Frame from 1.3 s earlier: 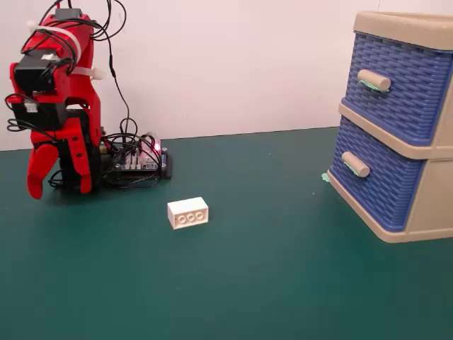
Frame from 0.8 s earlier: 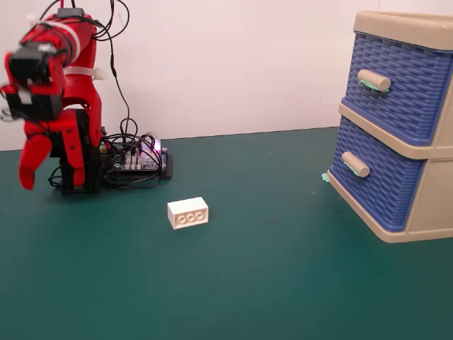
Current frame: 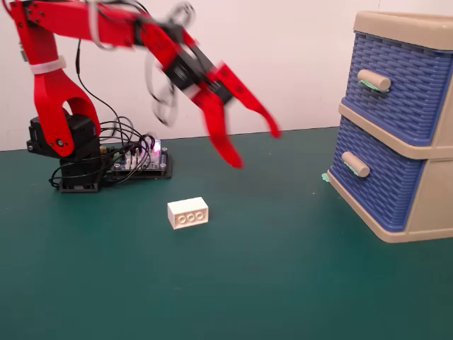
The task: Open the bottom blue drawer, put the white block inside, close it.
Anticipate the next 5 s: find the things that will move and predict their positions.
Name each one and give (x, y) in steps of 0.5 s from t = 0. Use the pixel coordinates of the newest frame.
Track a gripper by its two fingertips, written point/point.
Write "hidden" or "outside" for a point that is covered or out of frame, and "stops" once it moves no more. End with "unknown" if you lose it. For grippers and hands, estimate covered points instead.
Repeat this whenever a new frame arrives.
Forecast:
white block: (188, 213) (188, 213) (188, 213) (188, 213) (188, 213) (188, 213) (188, 213) (188, 213) (188, 213) (189, 205) (257, 130)
blue woven drawer: (398, 169) (398, 169) (398, 169) (394, 168) (372, 170) (359, 171) stops
gripper: (266, 162)/(289, 136) (328, 175)/(331, 144) (371, 171)/(371, 140) (376, 166)/(377, 160) (294, 156)/(295, 154) (244, 141)/(257, 111) (169, 152)/(193, 151) (188, 190)/(201, 202) (189, 211)/(203, 223) (195, 221)/(203, 228) (252, 101)/(268, 92)

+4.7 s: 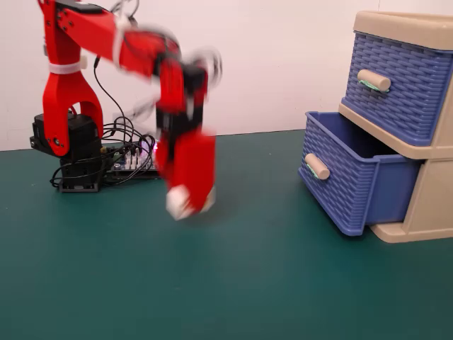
white block: (190, 200) (302, 84) (346, 109) hidden hidden hidden hidden hidden hidden hidden hidden
blue woven drawer: (359, 171) (359, 171) (359, 171) (359, 171) (359, 171) (364, 171) (377, 170) (390, 169) (398, 169) stops
gripper: (194, 207)/(203, 213) (316, 85)/(333, 72) (365, 102)/(378, 88) (356, 99)/(379, 70) (291, 134)/(320, 117) (317, 167)/(343, 150) (369, 158)/(390, 132) (109, 146)/(152, 139) (54, 205)/(86, 203) (51, 203)/(84, 199) (51, 203)/(84, 199)

